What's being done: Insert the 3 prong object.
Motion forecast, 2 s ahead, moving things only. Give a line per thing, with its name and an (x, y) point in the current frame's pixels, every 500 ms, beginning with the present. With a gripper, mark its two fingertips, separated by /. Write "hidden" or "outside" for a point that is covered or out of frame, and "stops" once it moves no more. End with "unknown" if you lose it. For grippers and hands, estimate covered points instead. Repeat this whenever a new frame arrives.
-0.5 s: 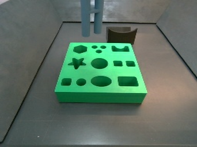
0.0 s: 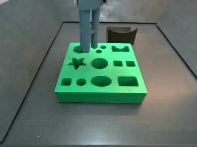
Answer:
blue three-prong peg: (90, 22) (100, 25) (101, 26) (102, 27) (101, 33)
robot gripper: (76, 5)/(106, 3) (91, 16)/(114, 14) (92, 18)/(114, 16) (93, 19)/(115, 16) (93, 25)/(113, 23)

